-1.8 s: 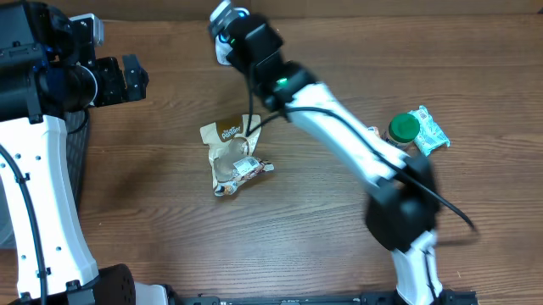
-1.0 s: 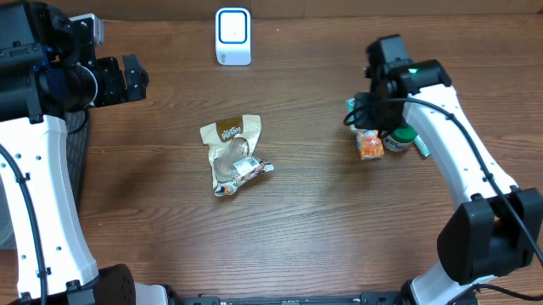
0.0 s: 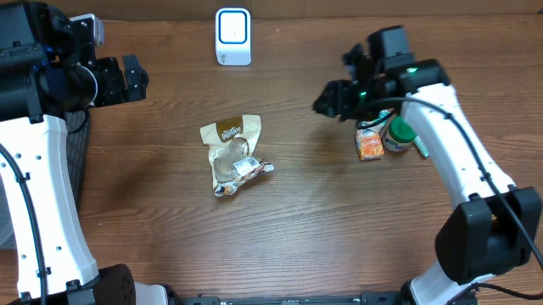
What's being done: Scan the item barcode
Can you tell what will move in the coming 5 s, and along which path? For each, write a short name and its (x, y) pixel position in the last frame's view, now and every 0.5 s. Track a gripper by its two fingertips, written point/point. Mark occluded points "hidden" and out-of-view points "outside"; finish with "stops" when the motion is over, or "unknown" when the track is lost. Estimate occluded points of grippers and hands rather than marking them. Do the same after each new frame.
beige and brown snack pouch: (233, 154) (233, 154) (233, 156) (232, 163) (237, 166) (235, 167) (233, 168) (235, 167) (238, 165) (238, 165) (231, 164)
right gripper: (315, 108)/(322, 98) (248, 153)/(255, 134) (214, 171)/(219, 154) (266, 161)/(269, 150) (275, 134)/(280, 122) (249, 149)/(250, 134) (231, 155)/(234, 142) (245, 143)/(248, 130) (304, 103)/(310, 94) (283, 153)/(284, 138) (265, 156)/(269, 141)

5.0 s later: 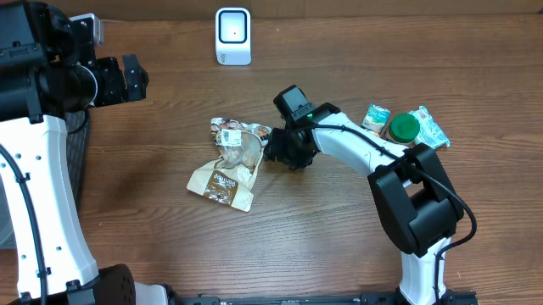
beige and brown snack pouch: (231, 164) (231, 164) (231, 164) (225, 166) (219, 168) (222, 164) (234, 151) (260, 125) (288, 104) (284, 77) (276, 19)
right gripper: (265, 156)/(269, 141) (294, 147)/(273, 136) (266, 168)/(237, 161) (242, 172)/(225, 167) (228, 176)/(221, 173) (234, 170)/(229, 168) (247, 158)/(241, 155) (273, 136)/(268, 132) (302, 118)/(298, 114) (297, 90)/(293, 86) (284, 30)/(281, 26)

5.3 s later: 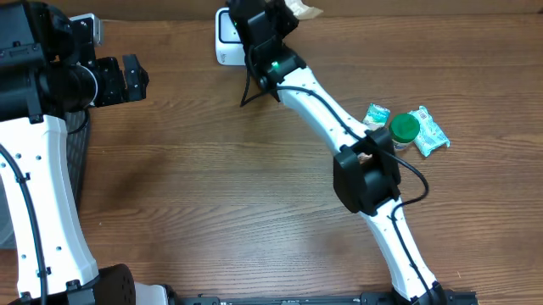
beige and brown snack pouch: (273, 4) (262, 10) (260, 18) (260, 11) (274, 5) (315, 46) (344, 114) (362, 144) (359, 146) (375, 142) (389, 140)
light blue flat packet: (428, 130) (428, 130) (428, 130) (428, 130) (428, 130) (428, 130) (428, 130) (428, 130) hidden hidden (440, 129)
right gripper: (278, 10)/(274, 8) (269, 15)/(264, 11) (267, 23)/(262, 19) (269, 16)/(264, 13) (277, 11)/(272, 7) (315, 50)/(311, 46) (342, 112)/(337, 108) (368, 134)/(362, 130) (350, 125)/(327, 124) (359, 140)/(342, 135) (374, 152)/(358, 145)

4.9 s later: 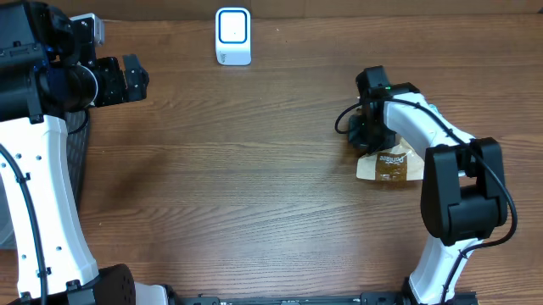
left gripper: (42, 61)/(132, 56) (42, 61)/(132, 56) (42, 61)/(132, 56) (42, 61)/(132, 56) (42, 61)/(132, 56) (42, 61)/(132, 56) (42, 61)/(132, 56) (42, 61)/(132, 56) (42, 61)/(132, 56) (62, 92)/(152, 89) (109, 140)/(177, 142)
right gripper: (367, 151)/(354, 144) (405, 154)/(373, 151) (444, 158)/(393, 159) (465, 162)/(409, 164) (417, 167)/(413, 164) (369, 173)/(417, 164) (367, 174)/(414, 165) stops

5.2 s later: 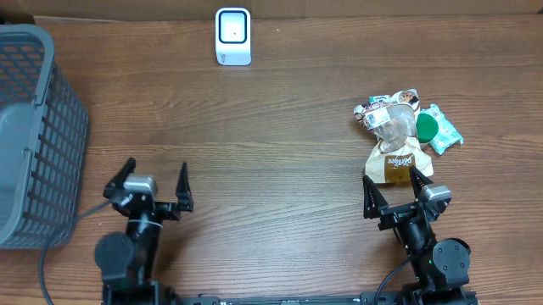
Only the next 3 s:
left gripper: (132, 158)/(185, 163) (150, 169)/(200, 180) stops

